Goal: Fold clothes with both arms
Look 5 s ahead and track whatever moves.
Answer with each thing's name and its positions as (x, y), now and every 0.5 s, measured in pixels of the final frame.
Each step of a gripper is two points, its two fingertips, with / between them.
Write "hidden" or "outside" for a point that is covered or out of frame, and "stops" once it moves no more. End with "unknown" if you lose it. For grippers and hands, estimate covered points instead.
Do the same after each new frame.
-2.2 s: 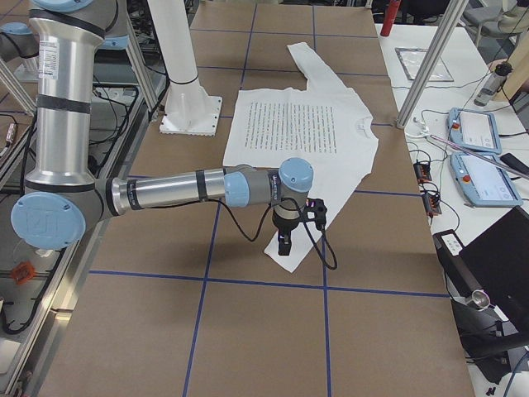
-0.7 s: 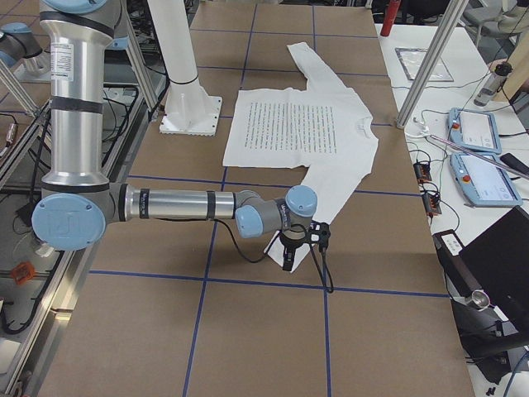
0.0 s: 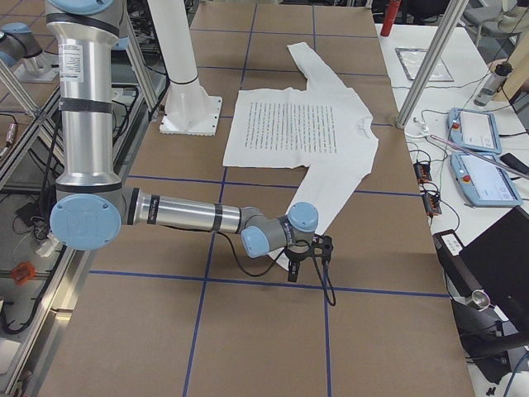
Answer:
white long-sleeved shirt: (307, 142) (307, 142) (307, 142) (307, 141) (307, 140) (306, 136) (306, 131) (305, 126) stops
robot's right gripper: (294, 256)/(291, 278) (291, 257)/(289, 279) (292, 258)/(290, 279) (289, 264)/(289, 266) (294, 241)/(294, 242) (318, 187)/(318, 188) (331, 130)/(330, 131) (333, 92)/(333, 93) (322, 81)/(322, 81) (312, 80)/(312, 80) (311, 79)/(311, 79)

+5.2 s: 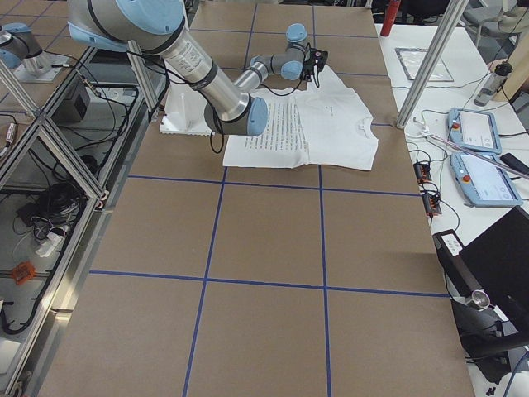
robot's left gripper: outside outside (301, 17)/(300, 22) (303, 32)/(303, 37) (303, 39)/(303, 44) (302, 40)/(302, 45) (302, 42)/(302, 46) (301, 43)/(301, 47) (304, 45)/(304, 45) (311, 45)/(311, 45) (312, 68)/(312, 68)
robot's right gripper: (312, 76)/(310, 81) (317, 68)/(310, 84) (328, 77)/(319, 93) (329, 89)/(319, 105) (329, 92)/(319, 107) (328, 93)/(318, 109) (328, 93)/(318, 109) (328, 93)/(318, 109) (328, 93)/(318, 109) (329, 96)/(319, 113) (336, 119)/(328, 137)

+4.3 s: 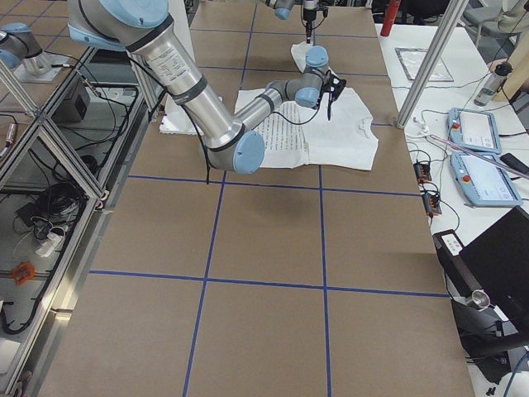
robot's left gripper: (308, 44)/(308, 44) (312, 57)/(312, 57) (316, 77)/(316, 77) (320, 106)/(320, 106) (310, 127)/(311, 127) (309, 134)/(309, 134) (309, 139)/(310, 139) (305, 135)/(309, 136) (294, 105)/(296, 108) (289, 79)/(289, 82) (288, 78)/(288, 81)
robot's right gripper: (328, 92)/(318, 109) (333, 108)/(324, 125) (338, 131)/(330, 150) (339, 139)/(333, 159) (343, 146)/(336, 166) (343, 150)/(335, 170) (342, 152)/(335, 173) (334, 150)/(326, 170) (295, 146)/(285, 164) (254, 141)/(242, 156) (239, 146)/(226, 157)

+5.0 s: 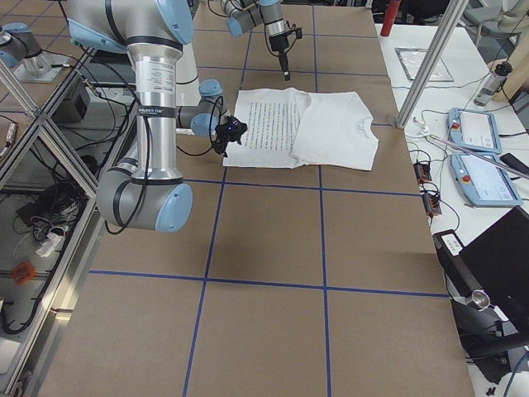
robot's left gripper: (289, 78)/(288, 81) (288, 78)/(288, 81) (289, 78)/(289, 81) (288, 76)/(288, 79) (288, 76)/(288, 79) (288, 75)/(288, 78) (284, 75)/(285, 79) (265, 82)/(268, 86) (248, 86)/(251, 92) (242, 88)/(245, 93) (240, 89)/(243, 94)
robot's right gripper: (239, 145)/(227, 157) (236, 154)/(224, 163) (233, 157)/(222, 165) (230, 158)/(221, 165) (227, 160)/(221, 164) (225, 161)/(225, 161) (224, 157)/(224, 157) stops

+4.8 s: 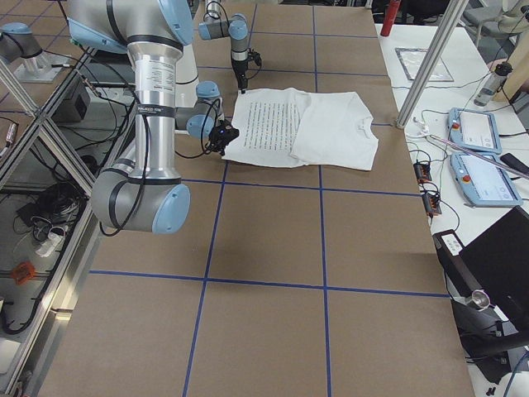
white long-sleeved shirt: (301, 130) (301, 130) (300, 129) (298, 129) (295, 127) (292, 127) (295, 127) (301, 127) (308, 129) (316, 130) (321, 131)
robot's left gripper: (241, 88)/(243, 94) (239, 90)/(241, 94) (240, 92)/(240, 93) (240, 89)/(240, 89) (239, 82)/(239, 82) (233, 77)/(233, 77) (235, 68)/(235, 68) (262, 71)/(262, 71) (290, 71)/(290, 71) (312, 74)/(312, 74) (329, 80)/(329, 80)
robot's right gripper: (223, 155)/(223, 155) (223, 154)/(223, 154) (223, 153)/(223, 153) (223, 154)/(223, 154) (219, 154)/(219, 154) (210, 154)/(210, 154) (218, 144)/(218, 144) (250, 137)/(250, 137) (295, 137)/(295, 137) (329, 147)/(329, 147) (345, 155)/(345, 155)

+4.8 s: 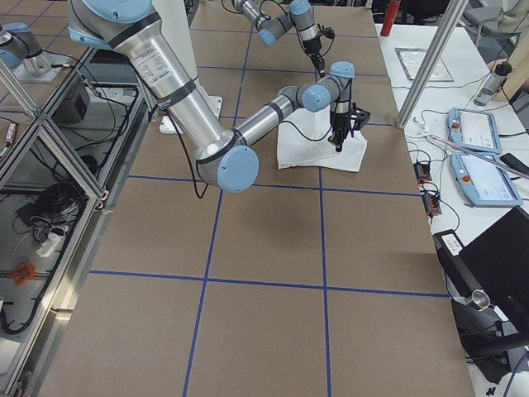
white long-sleeved shirt: (321, 131) (322, 131) (324, 131) (326, 131) (326, 132) (327, 132) (327, 132) (327, 132) (327, 132) (327, 132) (312, 138)
robot's left gripper: (323, 78)/(323, 78) (339, 80)/(339, 80) (343, 81)/(343, 81) (346, 80)/(346, 80) (348, 79)/(348, 79) (347, 78)/(349, 80) (350, 71)/(353, 74) (348, 68)/(352, 70) stops
robot's right gripper: (339, 152)/(339, 152) (352, 160)/(352, 160) (355, 164)/(355, 164) (356, 167)/(356, 167) (356, 167)/(356, 167) (357, 165)/(356, 166) (359, 149)/(351, 161) (324, 147)/(310, 160) (301, 155)/(286, 165) (295, 159)/(286, 165) (290, 159)/(290, 159)

